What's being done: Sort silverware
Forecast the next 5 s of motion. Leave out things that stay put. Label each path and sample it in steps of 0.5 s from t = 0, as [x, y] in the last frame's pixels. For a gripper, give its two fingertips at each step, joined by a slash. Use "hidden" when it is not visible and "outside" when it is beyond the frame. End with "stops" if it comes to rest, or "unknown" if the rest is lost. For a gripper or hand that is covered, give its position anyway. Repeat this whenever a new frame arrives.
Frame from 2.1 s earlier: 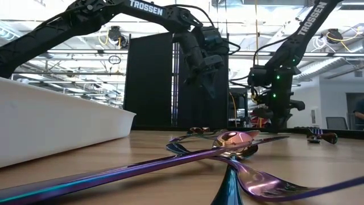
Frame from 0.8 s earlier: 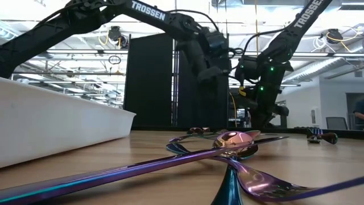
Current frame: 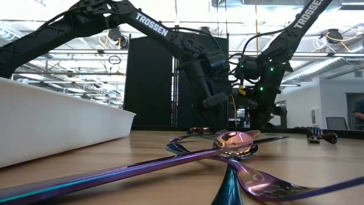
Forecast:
robot's left gripper: [215, 127]/[219, 128] [213, 128]/[217, 129] [212, 128]/[217, 130] [215, 135]/[220, 137] [212, 140]/[216, 140] [212, 141]/[214, 141] [213, 140]/[214, 140] [214, 140]/[214, 140] [217, 119]/[219, 119] [215, 128]/[223, 131] [210, 132]/[217, 134]
robot's right gripper: [253, 135]/[253, 135] [252, 135]/[252, 135] [254, 136]/[254, 136] [254, 136]/[254, 136] [253, 136]/[253, 136] [252, 135]/[252, 135] [254, 121]/[254, 121] [268, 95]/[268, 95] [275, 101]/[275, 101] [274, 96]/[274, 96] [273, 96]/[274, 96]

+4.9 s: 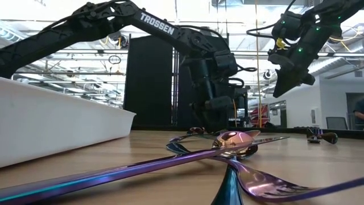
robot's left gripper: [210, 130]/[217, 132] [211, 133]/[216, 134] [212, 134]/[214, 134] [213, 132]/[215, 133] [214, 123]/[216, 123] [215, 123]/[218, 123] [214, 130]/[220, 131] [210, 132]/[215, 133] [211, 133]/[213, 133] [214, 130]/[216, 130] [215, 130]/[215, 130]

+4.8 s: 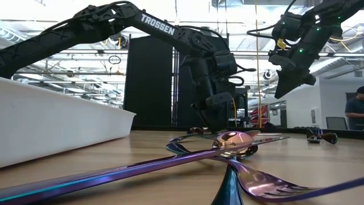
robot's left gripper: [214, 130]/[215, 130] [214, 130]/[214, 130] [212, 120]/[212, 120] [210, 121]/[210, 121] [211, 122]/[214, 123] [207, 131]/[210, 132] [205, 131]/[208, 132] [206, 131]/[208, 132] [208, 131]/[210, 132] [215, 124]/[216, 125] [217, 116]/[218, 116]
robot's right gripper: [275, 97]/[275, 97] [270, 113]/[270, 113] [270, 132]/[270, 132] [272, 134]/[272, 134] [273, 134]/[273, 134] [273, 134]/[273, 134] [273, 135]/[273, 135] [273, 135]/[273, 135] [275, 133]/[275, 133] [269, 90]/[269, 90] [268, 90]/[268, 90]

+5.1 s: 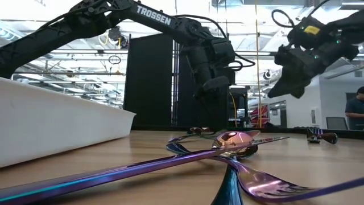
robot's left gripper: [217, 116]/[218, 116] [220, 116]/[222, 115] [223, 116]/[226, 115] [217, 116]/[220, 117] [217, 116]/[220, 116] [219, 116]/[222, 116] [217, 123]/[220, 123] [223, 122]/[226, 122] [231, 121]/[236, 122] [227, 127]/[235, 129] [221, 129]/[230, 131]
robot's right gripper: [267, 94]/[267, 94] [265, 107]/[265, 107] [255, 124]/[255, 124] [250, 125]/[250, 125] [254, 134]/[254, 134] [264, 132]/[264, 132] [272, 134]/[272, 134] [284, 136]/[284, 136] stops

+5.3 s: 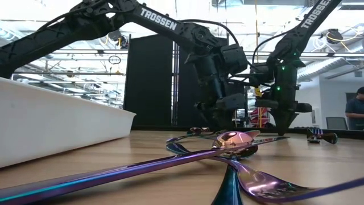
robot's left gripper: [218, 134]/[227, 136] [221, 135]/[226, 136] [221, 135]/[223, 136] [227, 125]/[228, 126] [228, 122]/[230, 122] [229, 122]/[233, 123] [230, 121]/[233, 122] [230, 121]/[233, 122] [228, 120]/[231, 122] [223, 124]/[226, 124] [221, 130]/[224, 131]
robot's right gripper: [284, 136]/[284, 136] [284, 136]/[284, 136] [284, 136]/[284, 136] [274, 102]/[274, 102] [280, 89]/[280, 89] [292, 127]/[292, 127] [296, 132]/[296, 132] [300, 134]/[300, 134] [297, 138]/[297, 138] stops

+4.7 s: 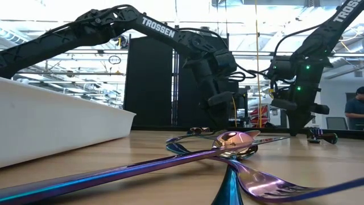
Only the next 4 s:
robot's left gripper: [221, 125]/[225, 126] [221, 131]/[224, 133] [222, 132]/[225, 133] [222, 133]/[223, 133] [222, 132]/[224, 133] [222, 131]/[224, 131] [223, 123]/[225, 123] [223, 123]/[225, 123] [227, 121]/[228, 122]
robot's right gripper: [296, 138]/[296, 138] [296, 138]/[296, 138] [296, 138]/[296, 138] [295, 138]/[295, 138] [293, 137]/[293, 137] [282, 111]/[282, 111] [276, 103]/[276, 103] [264, 113]/[264, 114] [256, 124]/[254, 123]

